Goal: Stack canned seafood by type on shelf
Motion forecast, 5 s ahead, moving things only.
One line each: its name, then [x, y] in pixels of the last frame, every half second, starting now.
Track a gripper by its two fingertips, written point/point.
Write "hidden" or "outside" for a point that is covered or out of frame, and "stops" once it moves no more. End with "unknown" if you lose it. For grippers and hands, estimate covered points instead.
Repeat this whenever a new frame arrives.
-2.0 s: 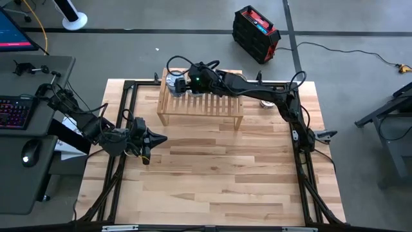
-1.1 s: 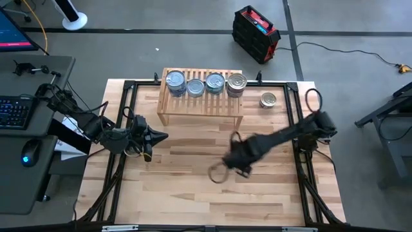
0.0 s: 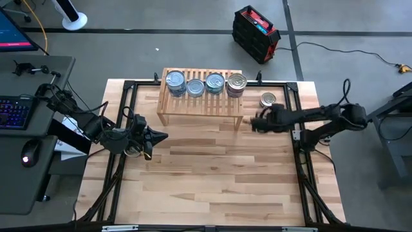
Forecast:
gold-lidded can with blue label: [268, 101] hidden hidden hidden [228, 157] [225, 157] [223, 158] [221, 159] [219, 159] hidden hidden
robot's left gripper: [168, 135]/[168, 135] [168, 135]/[168, 135] [168, 135]/[168, 135] [168, 135]/[168, 135] [178, 141]/[178, 141] [199, 153]/[199, 153] [211, 159]/[211, 159] [217, 163]/[217, 163] [215, 166]/[215, 166] [206, 172]/[206, 172] [188, 151]/[188, 151]
robot's right gripper: [272, 117]/[273, 117] [273, 101]/[273, 101] [274, 109]/[274, 109] [265, 131]/[265, 131] [241, 154]/[241, 154] [223, 160]/[223, 160] [239, 163]/[239, 163] [236, 159]/[236, 159] [226, 156]/[226, 156] [217, 157]/[217, 157] [213, 147]/[213, 147]

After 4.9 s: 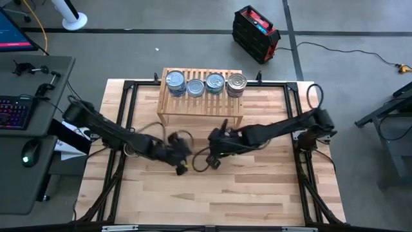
robot's left gripper: [192, 155]/[192, 155] [181, 154]/[181, 154] [177, 158]/[177, 158] [175, 158]/[175, 158] [175, 158]/[175, 158] [174, 161]/[174, 161] [173, 162]/[173, 162] [170, 161]/[170, 161] stops
robot's right gripper: [211, 148]/[211, 148] [213, 148]/[222, 144] [209, 152]/[220, 151] [210, 155]/[221, 154] [208, 167]/[221, 165] [208, 169]/[220, 171] [204, 167]/[216, 169] [204, 163]/[215, 166] [205, 165]/[215, 166] [240, 170]/[247, 167] [256, 159]/[262, 160]

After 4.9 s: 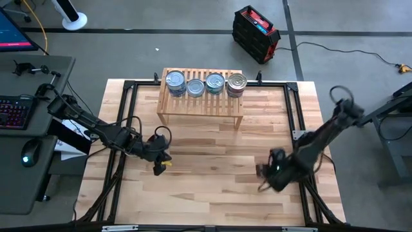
gold-lidded can with blue label: hidden [263, 101] [253, 91] [243, 81] [239, 78] stops
robot's left gripper: [171, 159]/[171, 159] [172, 157]/[172, 157] [173, 157]/[173, 157] [173, 157]/[173, 157] [173, 157]/[173, 157] [173, 157]/[173, 157] [173, 157]/[173, 157] [173, 157]/[173, 157] [163, 165]/[163, 165] [135, 150]/[135, 150] [139, 153]/[139, 153]
robot's right gripper: [264, 173]/[271, 173] [265, 104]/[265, 106] [249, 79]/[249, 82] [243, 75]/[243, 79] [243, 75]/[243, 82] [243, 74]/[245, 81] [233, 78]/[239, 85] [238, 80]/[246, 86] [243, 108]/[252, 106] [243, 146]/[243, 146] [240, 151]/[240, 151]

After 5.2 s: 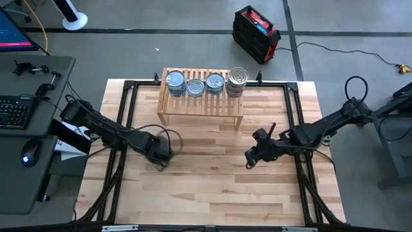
gold-lidded can with blue label: hidden [191, 160] [191, 160] [196, 162] [220, 168] [220, 168] [218, 169] [217, 170] stops
robot's left gripper: [153, 157]/[153, 157] [208, 165]/[208, 165] [184, 153]/[184, 153] [184, 158]/[184, 158] [207, 162]/[207, 162] [214, 169]/[214, 169] [212, 171]/[212, 171] [210, 174]/[210, 174] [202, 171]/[202, 171] [187, 159]/[187, 159] [182, 159]/[182, 159]
robot's right gripper: [245, 154]/[245, 154] [250, 153]/[250, 153] [241, 160]/[241, 160] [242, 170]/[242, 170] [248, 171]/[248, 171] [238, 171]/[238, 171] [225, 164]/[225, 164] [219, 166]/[219, 166] [219, 164]/[219, 164] [210, 177]/[212, 174] [215, 166]/[223, 161]

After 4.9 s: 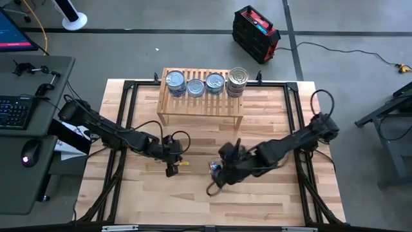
gold-lidded can with blue label: [214, 169] hidden hidden hidden hidden hidden hidden hidden hidden [240, 142] [251, 90]
robot's right gripper: [212, 171]/[219, 163] [212, 169]/[221, 165] [212, 167]/[221, 165] [206, 167]/[215, 164] [206, 166]/[217, 162] [206, 167]/[219, 163] [208, 171]/[220, 166] [211, 172]/[219, 169] [239, 168]/[244, 163] [246, 166]/[250, 166] [256, 88]/[256, 90]

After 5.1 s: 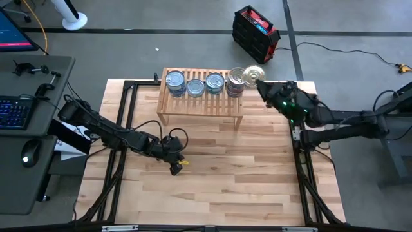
gold-lidded can with blue label: [254, 77] [240, 72] stops
robot's left gripper: [183, 158]/[183, 158] [185, 159]/[185, 159] [185, 159]/[185, 159] [185, 159]/[185, 159] [185, 159]/[185, 159] [185, 159]/[185, 159] [185, 159]/[185, 159] [185, 159]/[185, 159] [189, 159]/[189, 159] [179, 110]/[179, 110] [169, 127]/[169, 127]
robot's right gripper: [256, 82]/[256, 85] [242, 75]/[245, 79] [242, 69]/[246, 72] [241, 69]/[246, 75] [240, 70]/[245, 76] [238, 73]/[245, 78] [239, 74]/[246, 79] [242, 73]/[249, 78] [252, 71]/[258, 73] [264, 100]/[268, 97] [250, 112]/[257, 107]

